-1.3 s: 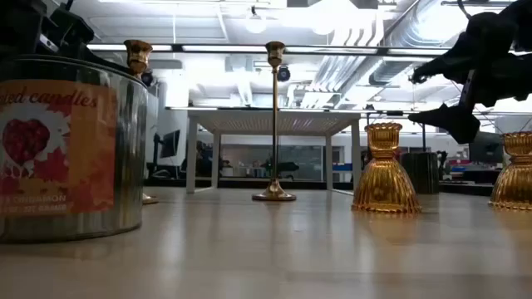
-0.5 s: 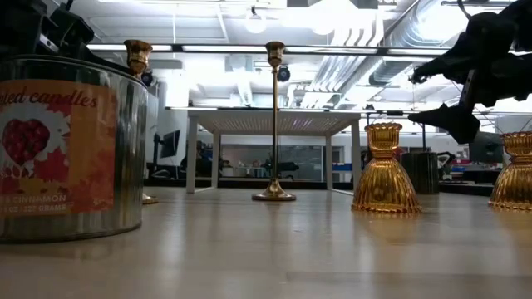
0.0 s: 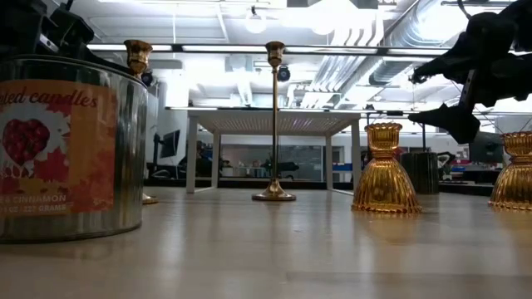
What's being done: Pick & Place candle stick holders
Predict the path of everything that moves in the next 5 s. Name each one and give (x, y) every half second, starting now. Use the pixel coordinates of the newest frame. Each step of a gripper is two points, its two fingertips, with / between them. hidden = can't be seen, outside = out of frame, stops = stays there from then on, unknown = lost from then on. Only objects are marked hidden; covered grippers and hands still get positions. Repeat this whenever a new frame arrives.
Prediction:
robot's right gripper: (413, 75)/(407, 115) (413, 75)/(407, 115) (413, 75)/(407, 115) (413, 75)/(407, 115) (413, 75)/(407, 115) (412, 69)/(405, 110) (400, 65)/(403, 98) (376, 73)/(388, 99) (363, 100)/(387, 119) (378, 120)/(406, 129) (378, 138)/(406, 144)

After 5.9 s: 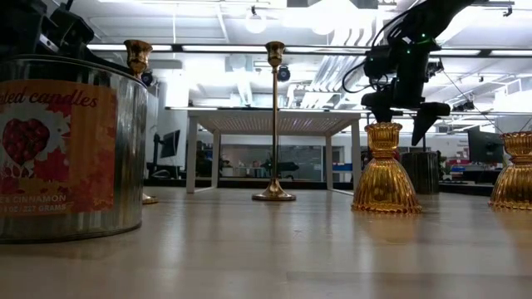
robot's right gripper: (383, 141)/(412, 145) (383, 148)/(413, 151) (386, 158)/(417, 158) (397, 164)/(418, 163) (404, 165)/(417, 163) (406, 166)/(418, 163) (411, 166)/(419, 164) (412, 166)/(417, 164) (412, 165)/(413, 165) (412, 164)/(412, 164) (414, 156)/(414, 156)

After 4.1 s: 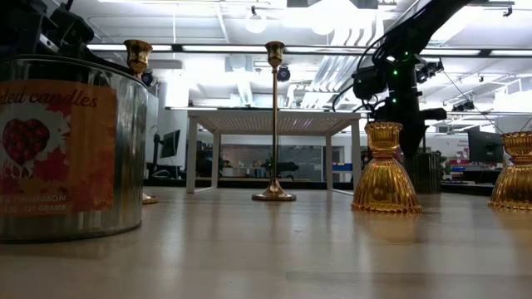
dark metal candle tin: (422, 174) (423, 172) (424, 171) (424, 167) (412, 140) (377, 108) (336, 96) (314, 95) (311, 100) (312, 103) (312, 105)
robot's right gripper: (412, 165)/(412, 165) (413, 161)/(413, 161) (413, 155)/(413, 155) (417, 149)/(417, 149) (406, 119)/(406, 119) (373, 86)/(373, 86) (335, 80)/(335, 80) (319, 80)/(319, 80) (322, 84)/(322, 84) (323, 88)/(322, 88) (322, 88)/(322, 88)

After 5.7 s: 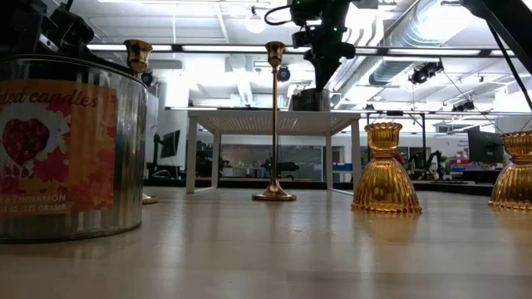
robot's right gripper: (320, 90)/(320, 90) (319, 90)/(319, 90) (321, 91)/(318, 90) (322, 89)/(320, 88) (327, 68)/(327, 72) (327, 49)/(326, 55) (338, 56)/(337, 62) (390, 65)/(388, 72) (415, 65)/(410, 76) (424, 59)/(414, 72) (432, 60)/(420, 73)

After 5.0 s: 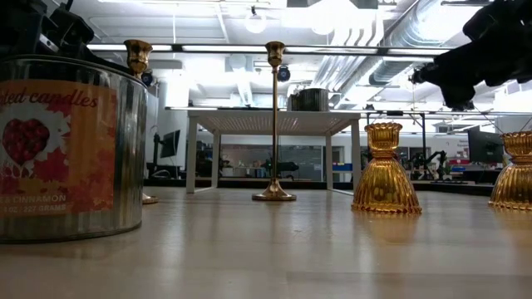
robot's left gripper: (136, 79)/(136, 79) (136, 79)/(136, 79) (136, 79)/(136, 79) (136, 79)/(136, 79) (136, 79)/(136, 79) (136, 79)/(136, 79) (132, 58)/(132, 58) (115, 2)/(115, 2) (128, 8)/outside outside (160, 10)/outside

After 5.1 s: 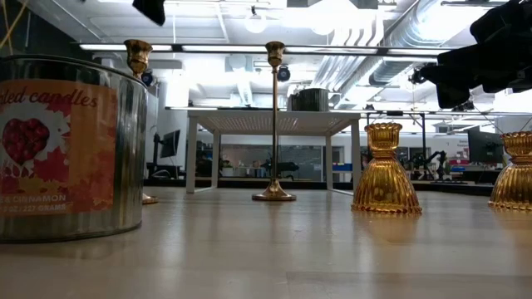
candle tin with orange label: (56, 149) (56, 149) (56, 149) (56, 149) (82, 151) (90, 151) (91, 151) (91, 151) (83, 151) (69, 150) (65, 149)
robot's left gripper: (161, 23)/outside (159, 40)/(51, 4) (133, 74)/outside (136, 86)/outside (141, 91)/outside (154, 79)/(12, 76) (162, 69)/(26, 81) (164, 83)/(30, 97) (154, 114)/(12, 125) (144, 137)/outside (138, 137)/(5, 142)

